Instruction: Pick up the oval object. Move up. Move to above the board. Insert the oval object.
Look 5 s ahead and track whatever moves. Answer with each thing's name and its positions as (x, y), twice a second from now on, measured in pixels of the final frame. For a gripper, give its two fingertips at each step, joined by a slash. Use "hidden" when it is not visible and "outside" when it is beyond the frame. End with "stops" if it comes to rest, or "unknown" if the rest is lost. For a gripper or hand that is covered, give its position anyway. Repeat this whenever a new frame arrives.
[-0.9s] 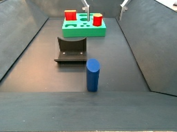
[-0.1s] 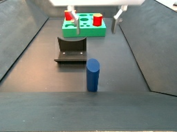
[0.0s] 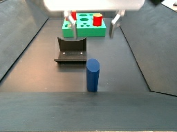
blue oval peg: (93, 75) (93, 75) (92, 75) (90, 75) (89, 74) (89, 69) (89, 60) (79, 47) (71, 28) (67, 12) (77, 5)
gripper: (78, 38)/(108, 37) (71, 62)/(101, 62) (76, 76)/(104, 76) (81, 74)/(94, 74) (84, 75)/(96, 74) (82, 70)/(96, 70) (81, 60)/(96, 60) (70, 47)/(88, 47) (59, 23)/(81, 23) outside outside

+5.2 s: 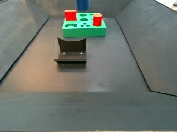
blue oval peg: (82, 2) (87, 0) hidden hidden hidden hidden hidden (89, 0) (88, 1) (88, 2) (87, 4)
gripper: outside outside outside outside outside outside outside outside outside outside outside/(85, 1)

